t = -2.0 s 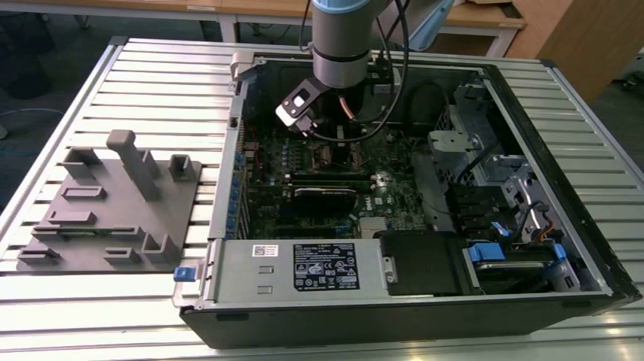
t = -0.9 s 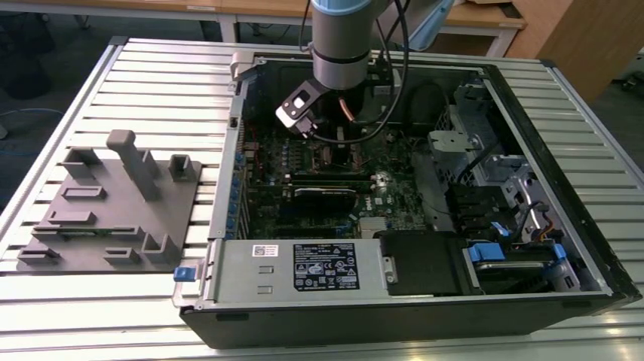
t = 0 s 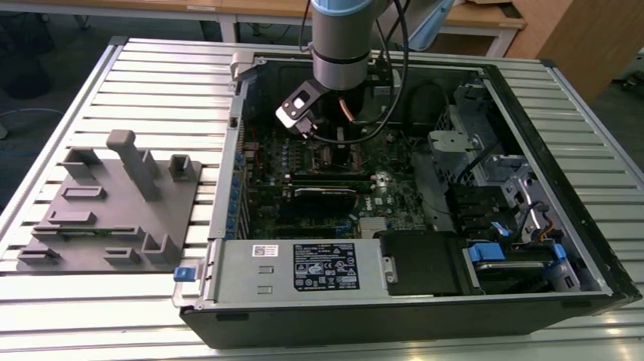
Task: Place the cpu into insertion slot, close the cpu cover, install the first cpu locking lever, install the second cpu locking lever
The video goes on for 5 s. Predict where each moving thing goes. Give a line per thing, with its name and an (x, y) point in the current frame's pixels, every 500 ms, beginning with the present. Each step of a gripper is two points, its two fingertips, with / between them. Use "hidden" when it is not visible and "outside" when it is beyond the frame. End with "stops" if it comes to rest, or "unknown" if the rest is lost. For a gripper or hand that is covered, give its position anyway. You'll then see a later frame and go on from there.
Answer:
gripper: (337, 173)/(335, 155) (337, 174)/(335, 154) (337, 175)/(334, 152) (337, 174)/(335, 151) (338, 171)/(335, 148) (338, 170)/(335, 146) (338, 170)/(335, 146) (338, 168)/(336, 149) (337, 164)/(336, 153) (337, 160)/(337, 158) (337, 159)/(337, 158)

